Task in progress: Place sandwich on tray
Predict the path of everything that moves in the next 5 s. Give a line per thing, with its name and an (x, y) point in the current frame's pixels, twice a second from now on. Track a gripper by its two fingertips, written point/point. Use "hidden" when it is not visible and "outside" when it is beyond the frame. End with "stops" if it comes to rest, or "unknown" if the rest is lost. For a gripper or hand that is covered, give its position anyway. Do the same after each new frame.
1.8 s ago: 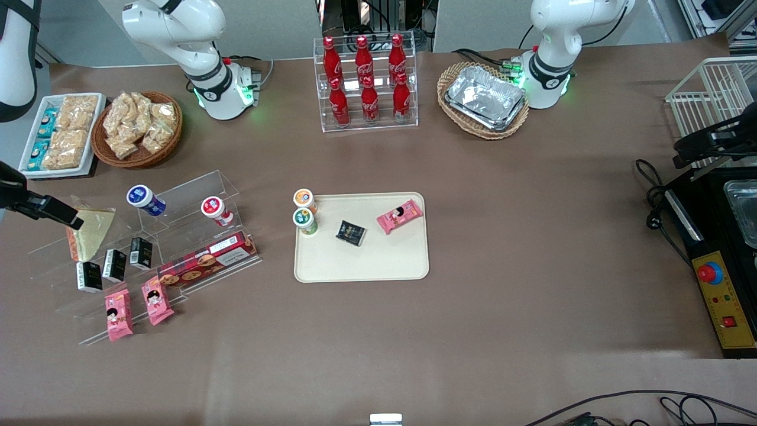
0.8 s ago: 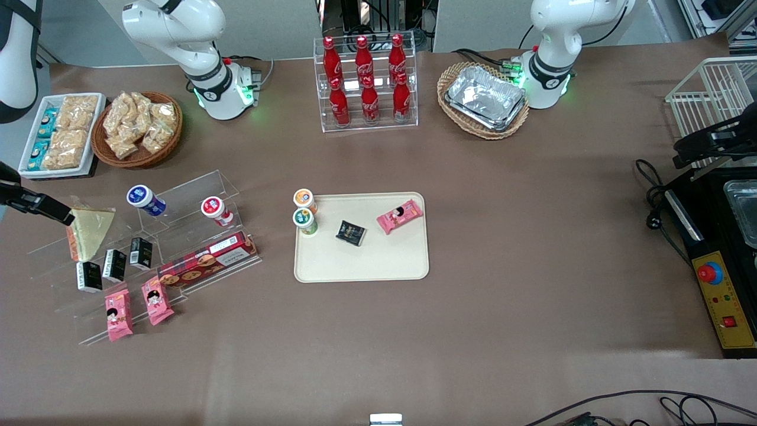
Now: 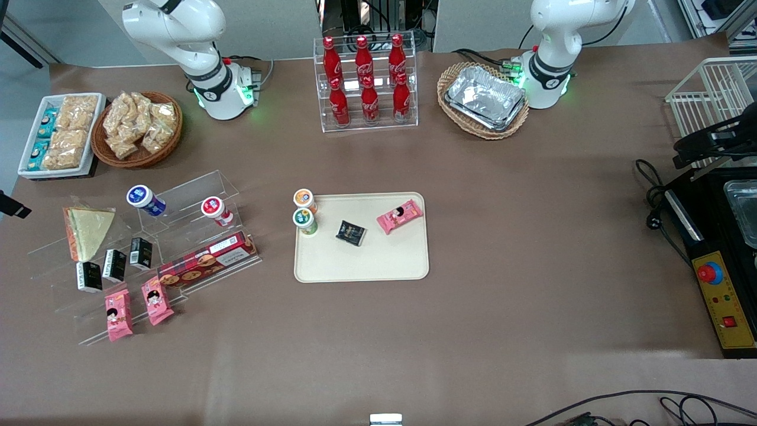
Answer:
gripper: outside/(27, 214) outside/(2, 210) (0, 199)/(25, 219) (19, 206)/(46, 220) (34, 211)/(61, 222) (52, 214)/(78, 223) (62, 214)/(87, 222) (77, 217)/(90, 220) (82, 219)/(87, 221) (55, 212)/(60, 214) (53, 205)/(56, 208)

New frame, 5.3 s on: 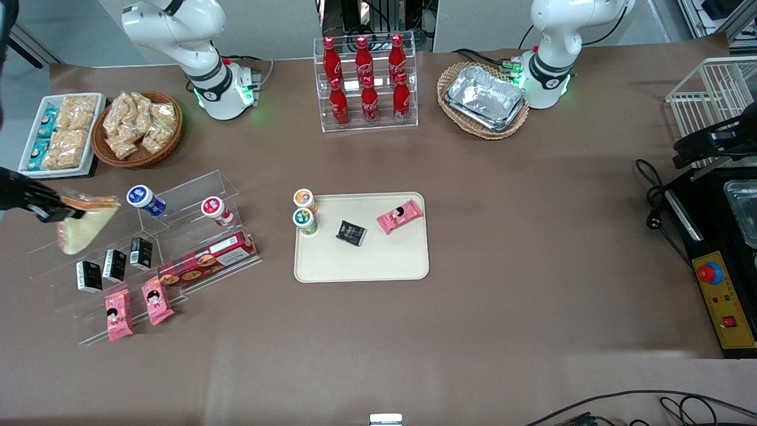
wrapped triangular sandwich: (84, 221) (143, 223) (211, 227) (272, 245) (319, 269) (344, 273) (352, 268) stops
gripper: (80, 210)/(83, 214) (138, 213)/(141, 219) (204, 217)/(206, 224) (276, 243)/(276, 250) (318, 264)/(317, 271) (346, 271)/(346, 278) (363, 261)/(362, 267) (365, 258)/(365, 264) (362, 259)/(362, 265) (361, 257)/(360, 272) (361, 250)/(358, 283)

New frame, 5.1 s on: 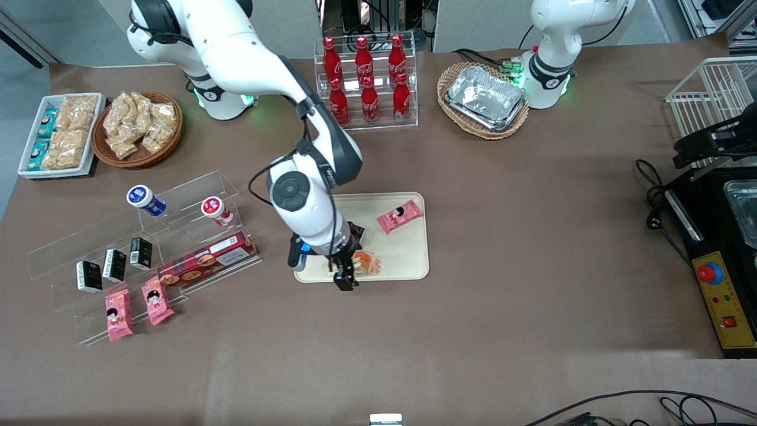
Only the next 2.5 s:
gripper: (359, 251)/(355, 285) (293, 233)/(294, 271) (207, 237)/(216, 275) (143, 246)/(167, 274) (106, 236)/(137, 255) (74, 213)/(113, 224)

